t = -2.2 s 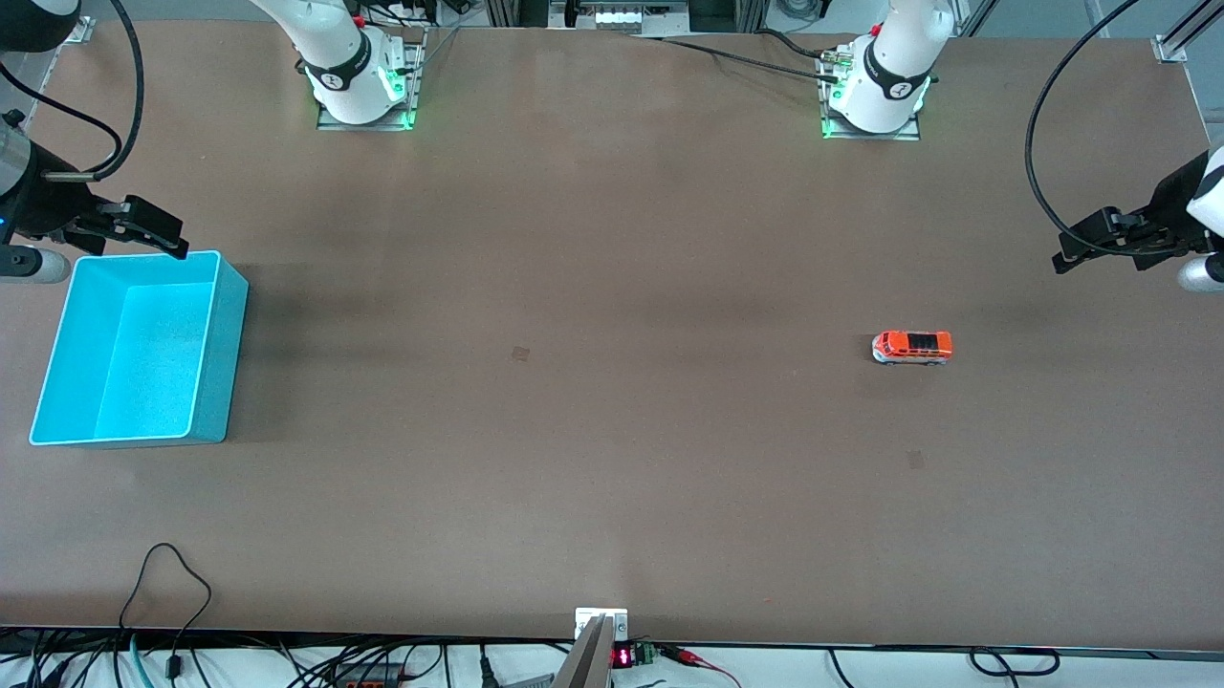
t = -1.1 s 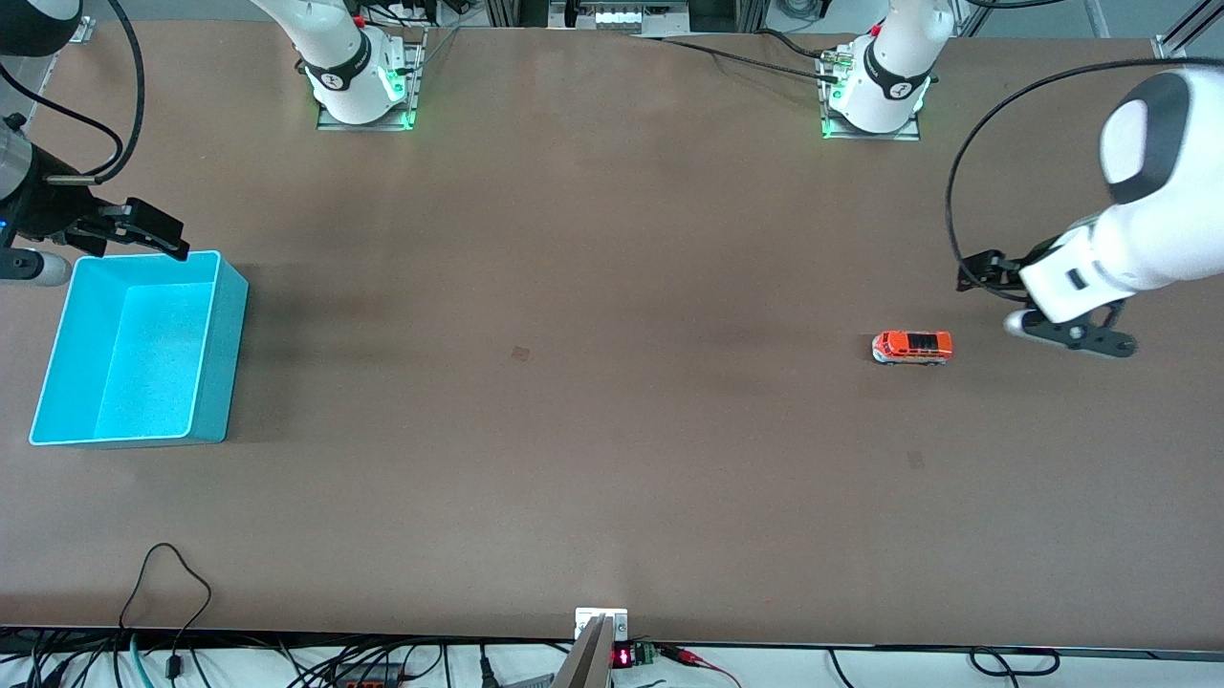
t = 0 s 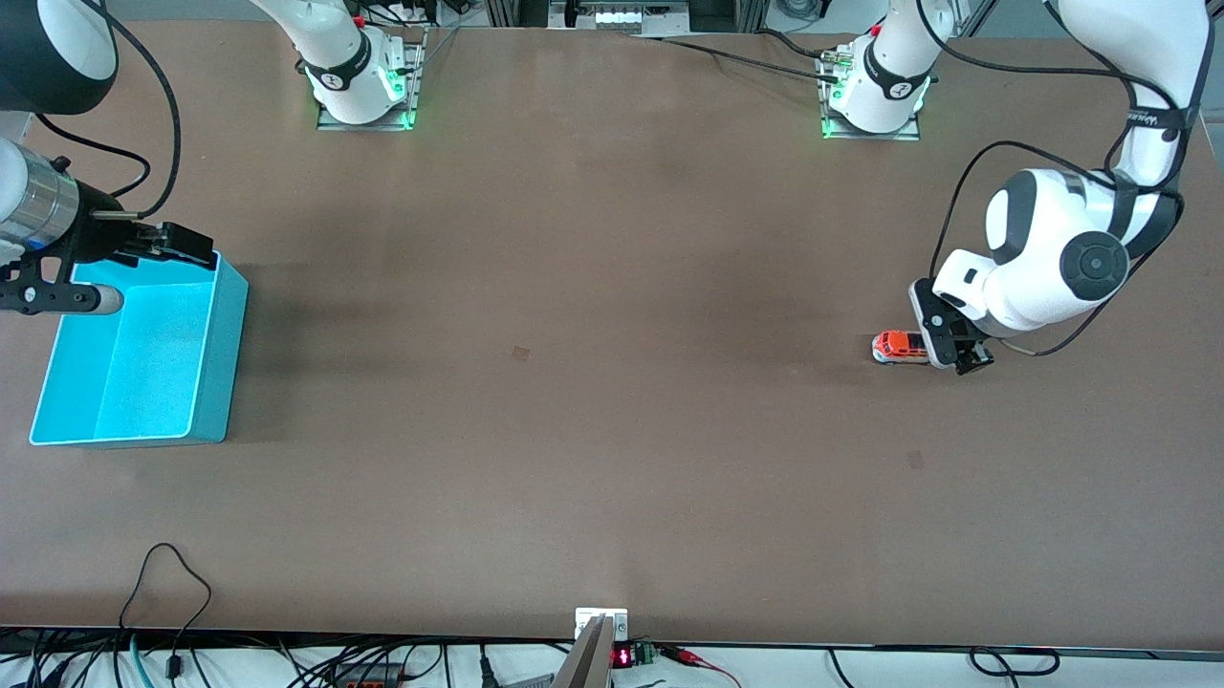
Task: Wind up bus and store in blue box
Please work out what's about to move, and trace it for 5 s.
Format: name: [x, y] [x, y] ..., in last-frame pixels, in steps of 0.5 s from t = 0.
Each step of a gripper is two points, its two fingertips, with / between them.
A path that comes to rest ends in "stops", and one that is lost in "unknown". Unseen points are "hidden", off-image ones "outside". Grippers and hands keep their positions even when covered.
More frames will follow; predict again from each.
orange toy bus: [912, 346] [912, 346] [912, 346] [912, 346] [912, 347] [913, 348] [936, 349] [984, 352] [1016, 351] [1027, 348] [941, 347]
robot's left gripper: [925, 307]/[942, 357] [918, 320]/[926, 369] [916, 326]/[924, 373] [913, 329]/[919, 370] [912, 337]/[916, 363] [912, 337]/[916, 363] [935, 338]/[938, 364] [987, 342]/[991, 367] [1025, 340]/[1030, 366] [1032, 328]/[1036, 363] [1060, 327]/[1062, 381]

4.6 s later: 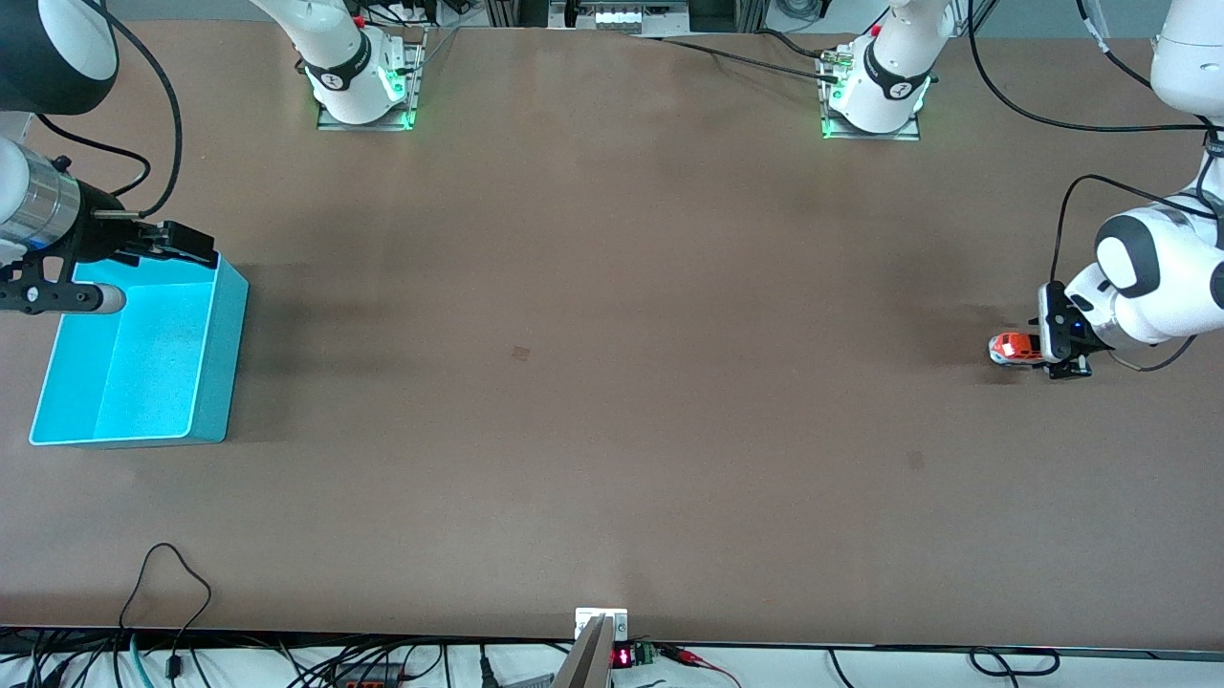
orange toy bus: [1029, 348] [926, 347] [760, 345] [516, 342] [373, 340] [338, 339] [303, 339] [287, 338] stops
robot's left gripper: [1032, 325]/[1036, 365] [1059, 324]/[1061, 378] [1017, 310]/[1026, 367] [986, 326]/[1006, 385] [985, 331]/[1025, 384] [1023, 356]/[1095, 384] [1057, 328]/[1138, 334] [1063, 298]/[1138, 293] [1049, 303]/[1122, 299] [1035, 270]/[1107, 268] [1026, 264]/[1099, 263]
robot's right gripper: [143, 264]/[213, 266] [143, 264]/[213, 266] [143, 264]/[213, 266] [143, 264]/[213, 266] [143, 264]/[214, 266] [143, 264]/[214, 265] [151, 252]/[222, 253] [175, 258]/[241, 254] [207, 280]/[261, 254] [237, 315]/[272, 272] [261, 345]/[276, 296]

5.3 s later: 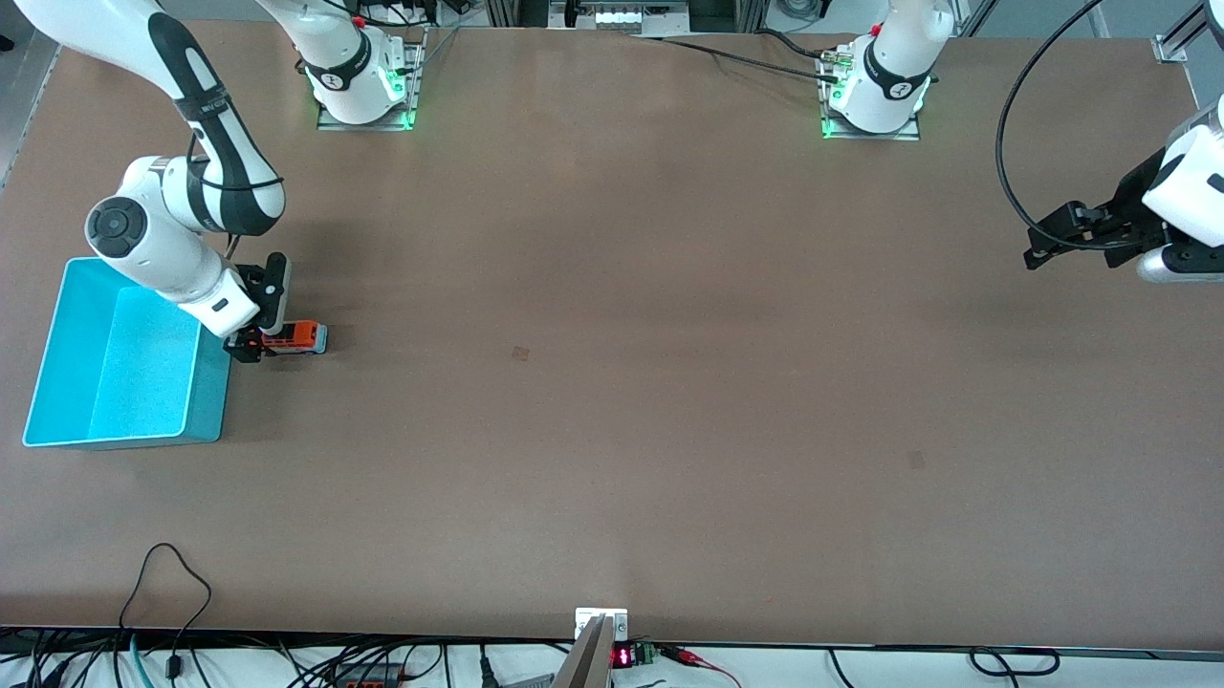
orange toy bus: [287, 338] [287, 338] [287, 338] [271, 332] [239, 317] [204, 303] [146, 291] [141, 311] [167, 308] stops
robot's right gripper: [270, 356]/[278, 310] [282, 361]/[289, 315] [289, 353]/[292, 328] [287, 354]/[296, 329] [265, 342]/[291, 325] [183, 313]/[214, 306] [128, 301]/[160, 299] [127, 321]/[157, 319] [153, 318]/[181, 316] [110, 325]/[166, 321] [62, 319]/[128, 311]

